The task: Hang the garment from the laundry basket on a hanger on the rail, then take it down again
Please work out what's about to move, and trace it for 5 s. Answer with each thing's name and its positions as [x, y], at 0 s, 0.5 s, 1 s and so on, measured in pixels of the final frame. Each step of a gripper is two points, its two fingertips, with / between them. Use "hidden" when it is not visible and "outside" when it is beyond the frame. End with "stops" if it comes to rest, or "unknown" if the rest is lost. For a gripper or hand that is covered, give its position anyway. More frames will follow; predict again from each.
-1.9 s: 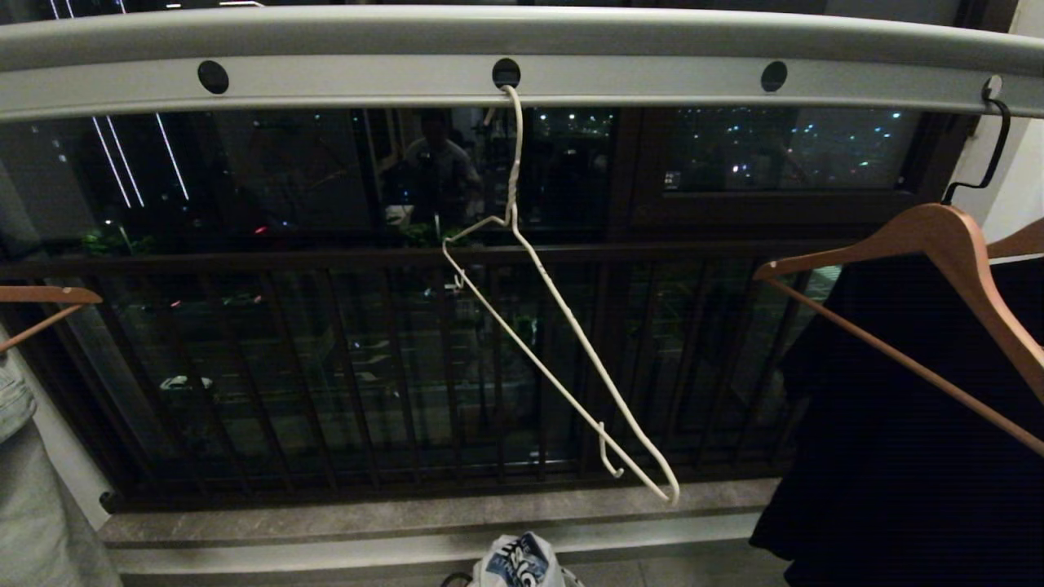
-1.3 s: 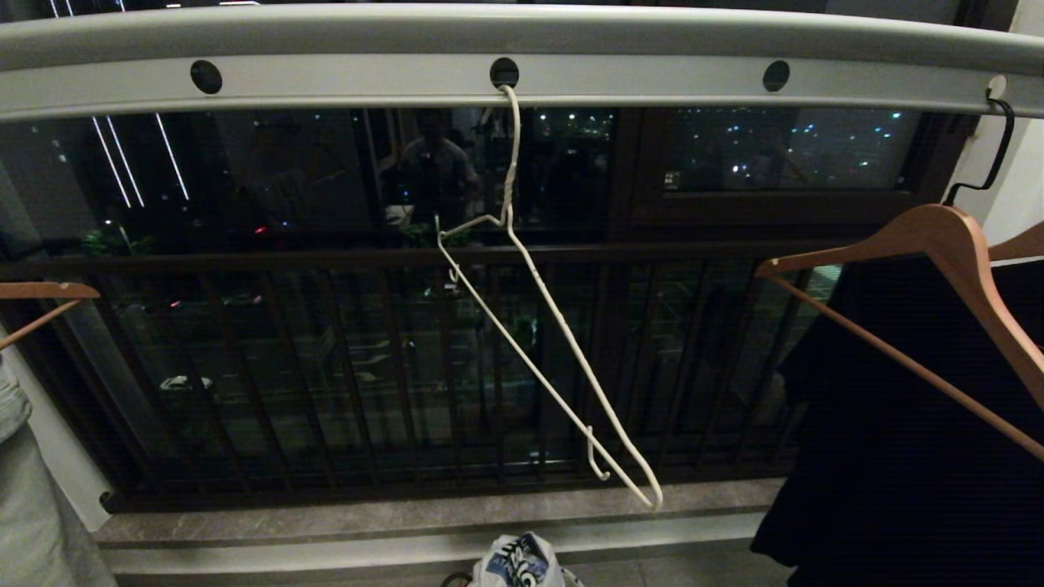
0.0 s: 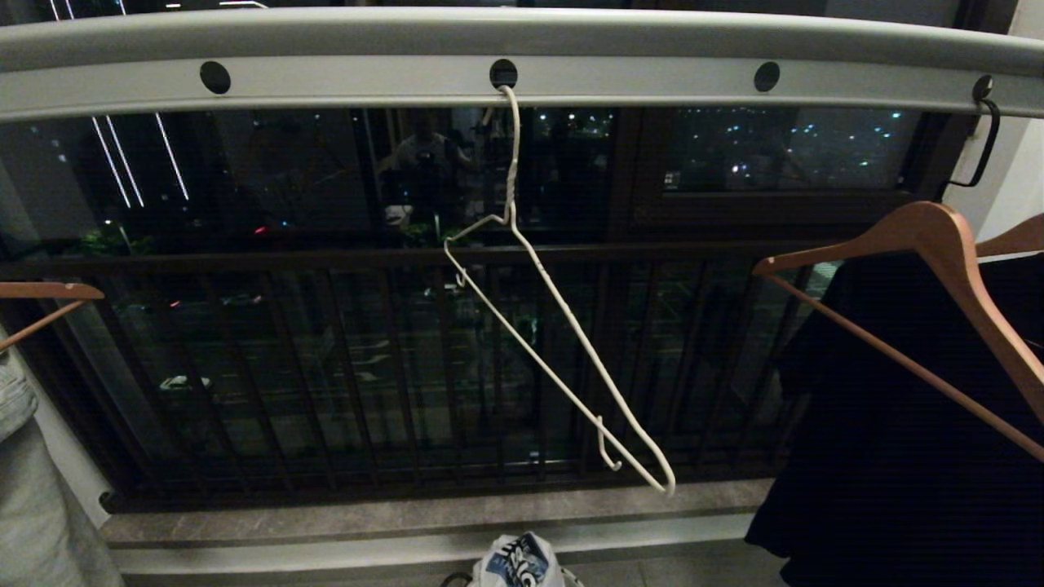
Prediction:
robot's right gripper: outside [954, 209]/[954, 209] [678, 225]/[711, 223] [534, 243]/[617, 232] [495, 288]/[592, 253] [494, 351]/[587, 299] [499, 365]/[588, 303] [502, 346]/[587, 290] [546, 319]/[559, 310] [553, 316]/[558, 314] [563, 314]/[568, 312]

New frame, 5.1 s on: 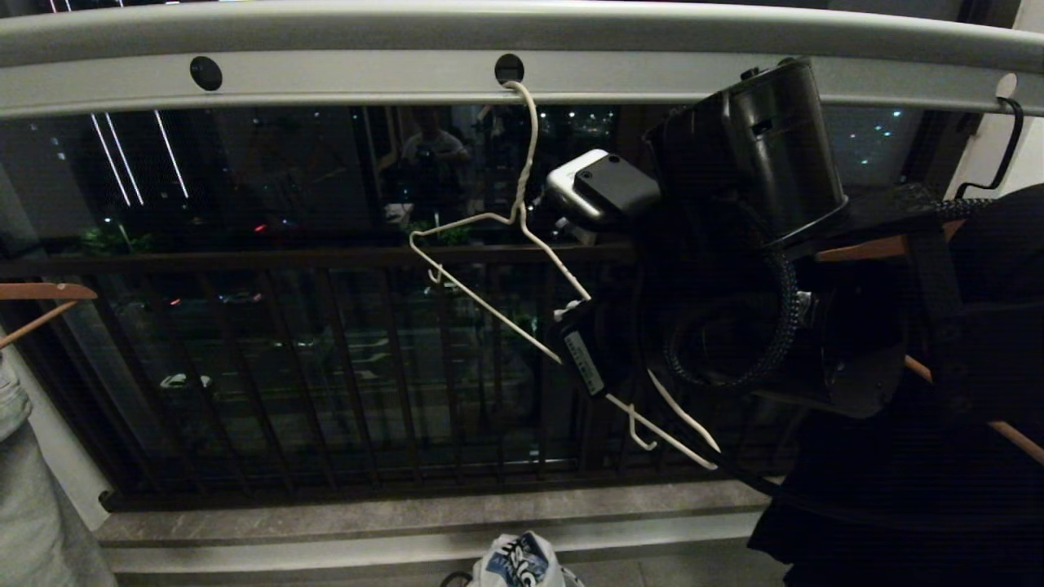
white wire hanger: [558, 297] [565, 282] [572, 275] [591, 273] [630, 254] [639, 320] [649, 386] [647, 405] [632, 410] [630, 415] [631, 424]
robot's right gripper: [566, 313]/[570, 310] [573, 302]/[578, 299] [581, 295]/[585, 292] [600, 295]/[605, 292] [640, 278]/[644, 275] [674, 355]/[678, 351] [688, 428]/[690, 423] [680, 433]/[683, 429] [662, 435]/[664, 431] [659, 439]/[661, 435] [660, 449]/[662, 445]

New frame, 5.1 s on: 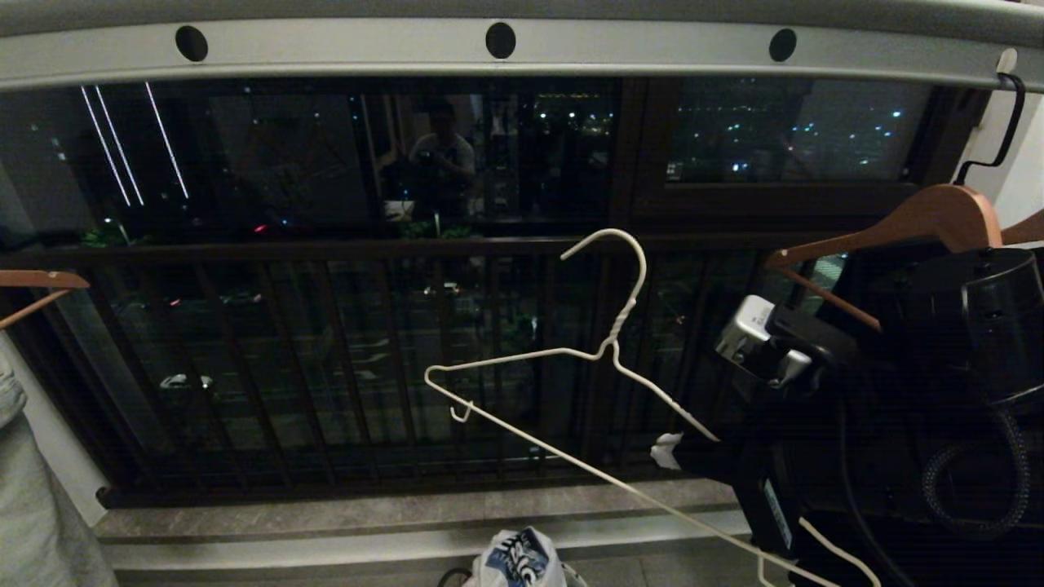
white printed T-shirt: [520, 572] [518, 570] [517, 566] [514, 559] [511, 550] [508, 536] [506, 518] [505, 511] [505, 503] stops

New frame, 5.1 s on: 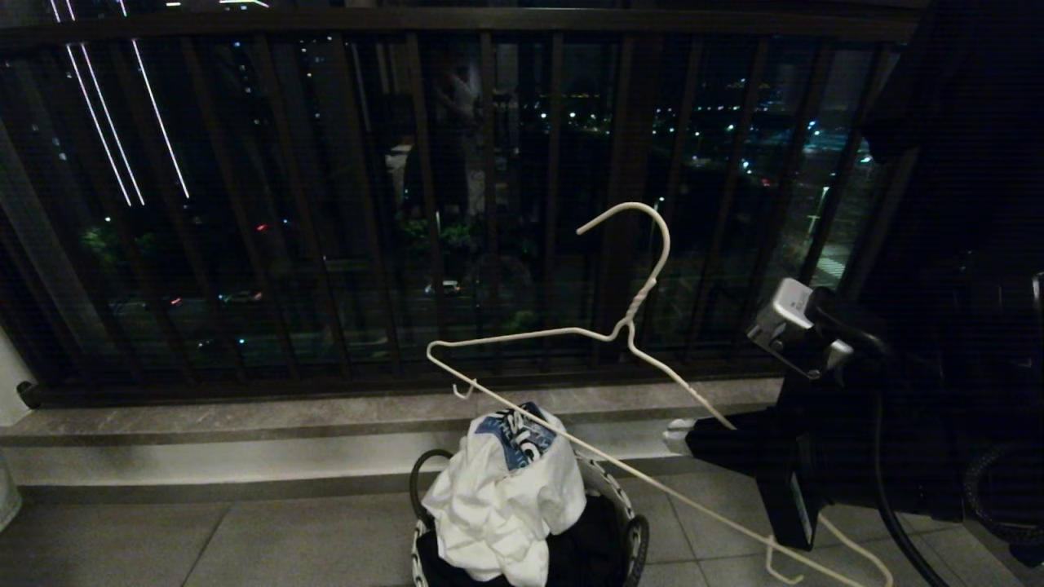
white wire hanger: [643, 409] [645, 404] [647, 402] [649, 401] [651, 401] [652, 401] [652, 400] [655, 398] [662, 379] [679, 321] [694, 280]
white printed T-shirt: [504, 496] [504, 496] [504, 493] [504, 489] [503, 475] [501, 460] [501, 445] [500, 434] stops
robot's right gripper: [671, 434]/[673, 431] [672, 429]/[675, 426] [674, 427]/[676, 424] [676, 425]/[678, 421] [677, 426]/[679, 423] [677, 428]/[679, 424] [677, 427]/[679, 424] [679, 425]/[681, 422] [682, 419]/[684, 416] [703, 360]/[705, 358] [708, 324]/[711, 321]

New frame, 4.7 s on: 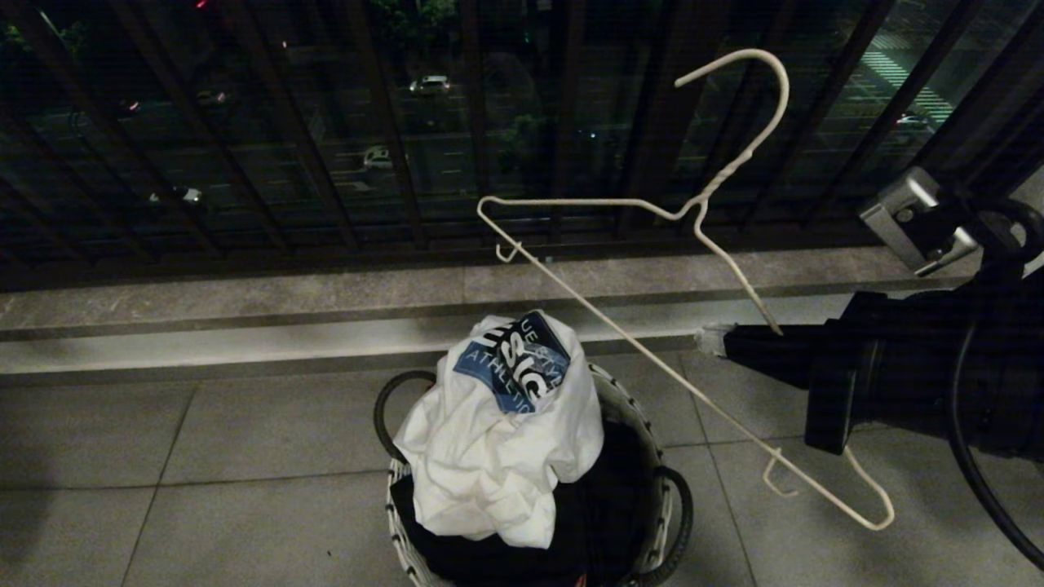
white wire hanger: [687, 295] [697, 272] [711, 254] [705, 251] [703, 248] [713, 239] [723, 230] [727, 228] [732, 224] [740, 214] [757, 197]
robot's left gripper: outside outside [177, 501]/[180, 503] [406, 423]/[409, 425] [450, 428]/[452, 430] [470, 400]/[473, 402] [484, 366]/[512, 376] [471, 378]/[529, 400] [467, 367]/[530, 390] [496, 382]/[499, 384] [450, 433]/[453, 434]
robot's right gripper: [704, 337]/[707, 334] [713, 316]/[716, 314] [723, 296]/[727, 294] [714, 288]/[718, 287] [707, 282]/[710, 281] [716, 273]/[720, 272] [725, 266]/[729, 265] [728, 265]/[731, 264] [732, 262]/[736, 261] [740, 256]/[744, 254] [756, 242]/[760, 241]

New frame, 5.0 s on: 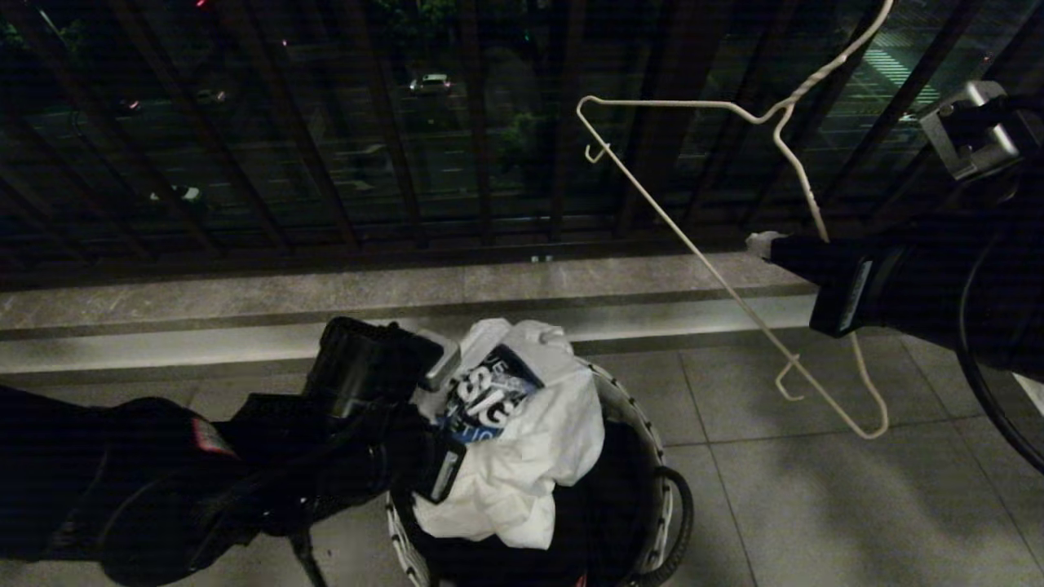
white wire hanger: [757, 197] [766, 191] [775, 186] [784, 179] [797, 166] [811, 153] stops
white printed T-shirt: [499, 434] [476, 458] [476, 464] stops
robot's left gripper: [450, 433]/[453, 434] outside outside outside [354, 504]/[392, 544] [440, 427]/[443, 429] [476, 349]/[505, 376] [462, 305]/[502, 345] [435, 281]/[484, 327] [411, 285]/[465, 336] [421, 288]/[475, 337]
robot's right gripper: [756, 242]/[760, 241] [764, 236]/[767, 235] [767, 234]/[771, 233] [780, 223]/[783, 222] [794, 213]/[798, 212] [811, 202]/[815, 201] stops

